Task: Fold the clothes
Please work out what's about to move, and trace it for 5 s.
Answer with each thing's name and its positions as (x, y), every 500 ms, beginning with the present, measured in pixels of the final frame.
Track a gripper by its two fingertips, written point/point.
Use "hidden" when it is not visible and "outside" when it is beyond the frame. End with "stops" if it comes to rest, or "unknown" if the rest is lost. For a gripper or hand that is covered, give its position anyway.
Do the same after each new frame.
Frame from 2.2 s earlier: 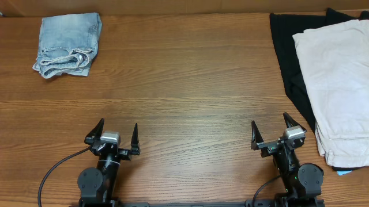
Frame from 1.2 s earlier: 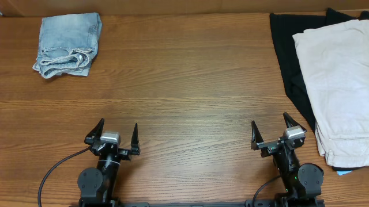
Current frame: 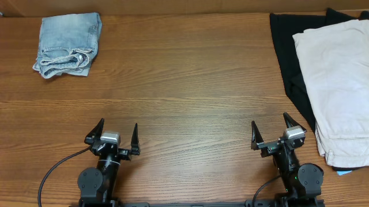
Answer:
robot's left gripper: (104, 120)/(136, 124) (104, 120)/(136, 124) (105, 118)/(137, 123) (100, 115)/(135, 122) (102, 97)/(136, 107) (110, 78)/(141, 89) (125, 77)/(151, 89) (126, 69)/(152, 82) stops
robot's right gripper: (253, 122)/(283, 114) (254, 121)/(285, 114) (258, 118)/(290, 109) (261, 118)/(296, 108) (267, 110)/(305, 99) (255, 90)/(285, 83) (244, 90)/(269, 92) (314, 98)/(336, 119) (312, 113)/(331, 132) (319, 123)/(325, 129) (312, 116)/(328, 132)

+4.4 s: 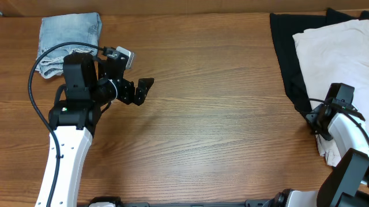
beige shorts: (341, 89) (341, 89) (341, 89) (341, 89) (341, 89) (341, 89) (341, 89) (321, 89) (295, 89) (250, 87) (221, 92)
robot's left gripper: (126, 67)/(152, 80) (127, 68)/(151, 80) (128, 68)/(151, 79) (128, 68)/(151, 79) (128, 68)/(151, 79) (128, 67)/(151, 78) (128, 67)/(151, 78) (129, 65)/(149, 74) (127, 57)/(147, 67) (77, 52)/(105, 55) (75, 52)/(107, 55)
robot's right gripper: (317, 120)/(327, 130) (314, 117)/(330, 133) (311, 122)/(324, 133) (318, 128)/(323, 132) (319, 124)/(322, 126) (313, 116)/(327, 129) (311, 119)/(322, 129) (316, 123)/(316, 123) (292, 90)/(292, 90) (161, 98)/(161, 98) (175, 99)/(193, 97)

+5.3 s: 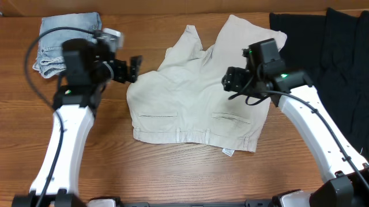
beige shorts: (204, 95) (204, 95) (204, 95) (204, 95) (207, 100) (211, 105) (205, 98) (197, 89) (189, 80) stops
robot's left gripper: (115, 49)/(143, 58) (154, 44)/(177, 55) (168, 63)/(188, 74) (177, 86)/(193, 97) (183, 103)/(200, 116) (159, 60)/(180, 69) (172, 71)/(175, 72) (148, 31)/(148, 31) (128, 33)/(154, 44) (132, 41)/(158, 49) (136, 42)/(161, 50)
robot's right gripper: (224, 82)/(243, 87) (235, 85)/(257, 90) (236, 85)/(259, 90) (238, 85)/(261, 90) (242, 84)/(265, 89) (243, 83)/(266, 89) (243, 83)/(266, 89) (243, 83)/(266, 89) (242, 83)/(265, 89) (233, 110)/(251, 115) (225, 123)/(238, 126)

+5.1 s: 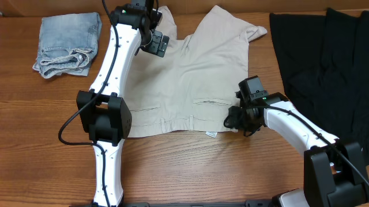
beige shorts: (187, 78) (204, 81) (225, 87) (226, 88) (227, 88) (224, 90) (194, 97) (194, 98) (196, 97) (197, 95) (197, 94)
robot's left gripper: (136, 42)/(162, 50) (137, 43)/(163, 50) (137, 42)/(163, 50) (136, 33)/(161, 40) (143, 58)/(160, 64) (138, 75)/(139, 76) (103, 110)/(107, 110) (89, 120)/(115, 119) (121, 76)/(146, 79) (122, 47)/(148, 51) (153, 15)/(177, 22)
robot's right gripper: (228, 123)/(238, 125) (253, 128)/(253, 128) (305, 106)/(311, 110) (291, 89)/(310, 102) (265, 83)/(283, 90) (265, 83)/(283, 89) (257, 86)/(274, 93) (247, 99)/(263, 106) (242, 95)/(256, 102) (250, 89)/(263, 96) (252, 84)/(271, 94)

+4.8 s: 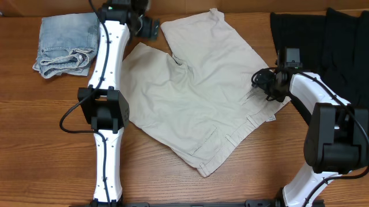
beige shorts: (198, 94) (196, 94) (194, 94) (192, 94) (187, 94) (160, 103) (158, 103) (158, 102) (161, 99) (183, 90) (183, 90)
robot's left gripper: (136, 24)/(160, 29) (161, 31)/(184, 35) (166, 34)/(174, 34) (169, 37)/(171, 37) (146, 56)/(146, 56) (106, 84)/(106, 84) (92, 80)/(116, 75) (99, 44)/(124, 37) (98, 23)/(126, 16) (89, 12)/(120, 6) (63, 13)/(103, 5)
robot's right gripper: (254, 84)/(271, 93) (254, 80)/(273, 91) (254, 81)/(273, 91) (254, 81)/(273, 91) (254, 81)/(272, 91) (236, 77)/(254, 84) (228, 70)/(246, 73) (226, 73)/(242, 74) (241, 64)/(241, 64) (255, 49)/(269, 52) (265, 31)/(293, 35)

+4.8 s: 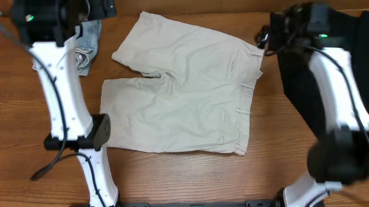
beige shorts: (183, 90) (183, 90) (183, 90) (183, 90) (183, 90) (183, 90) (183, 90) (183, 91) (184, 91) (187, 88) (193, 91)
robot's left gripper: (73, 8)/(109, 1) (58, 17)/(101, 10) (84, 84)/(119, 75) (94, 135)/(116, 113) (96, 159)/(105, 133) (96, 152)/(102, 133) (99, 149)/(104, 133) (103, 142)/(103, 142) (103, 143)/(103, 143) (98, 126)/(98, 126) (86, 106)/(87, 106)
robot's right gripper: (255, 38)/(280, 45) (282, 66)/(314, 74) (279, 116)/(310, 131) (235, 131)/(262, 139) (232, 130)/(256, 138) (232, 130)/(254, 137) (231, 128)/(253, 135) (230, 128)/(249, 137) (225, 146)/(241, 158) (239, 152)/(240, 152) (264, 129)/(265, 129)

